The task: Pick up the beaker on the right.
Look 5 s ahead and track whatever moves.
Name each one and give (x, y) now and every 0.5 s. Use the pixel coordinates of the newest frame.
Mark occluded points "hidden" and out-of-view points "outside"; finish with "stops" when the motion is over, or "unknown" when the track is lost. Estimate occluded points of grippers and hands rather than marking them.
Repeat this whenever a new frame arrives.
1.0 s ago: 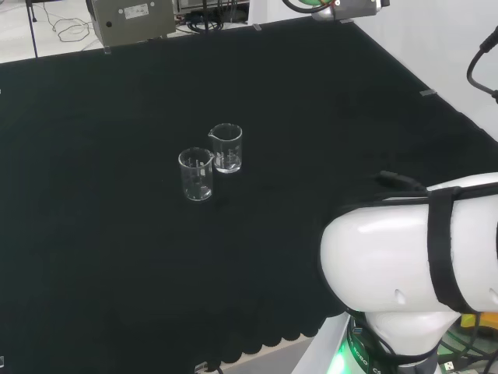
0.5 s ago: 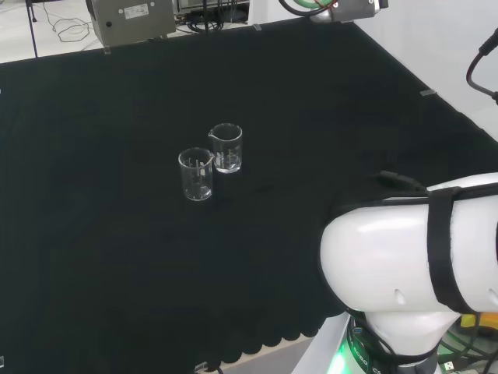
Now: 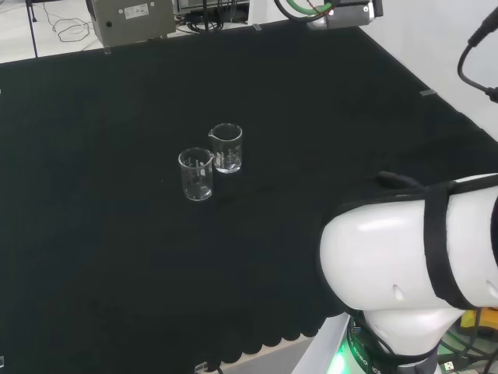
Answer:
robot's hand: outside outside outside (268, 39) (270, 32) (264, 71) (261, 105) (255, 128) (249, 131) (246, 139) (241, 138)

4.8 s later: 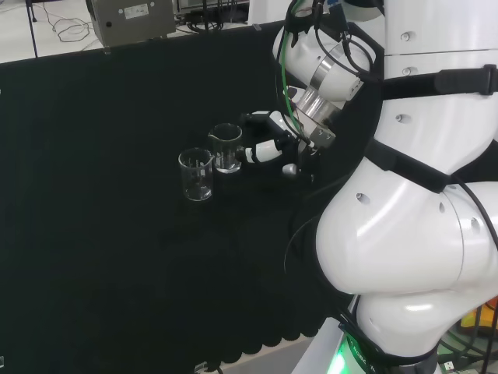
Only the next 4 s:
robot's hand: (244, 139) (239, 138) (232, 138) (227, 138) (226, 138) (224, 139) (221, 141) (223, 139) (222, 131)

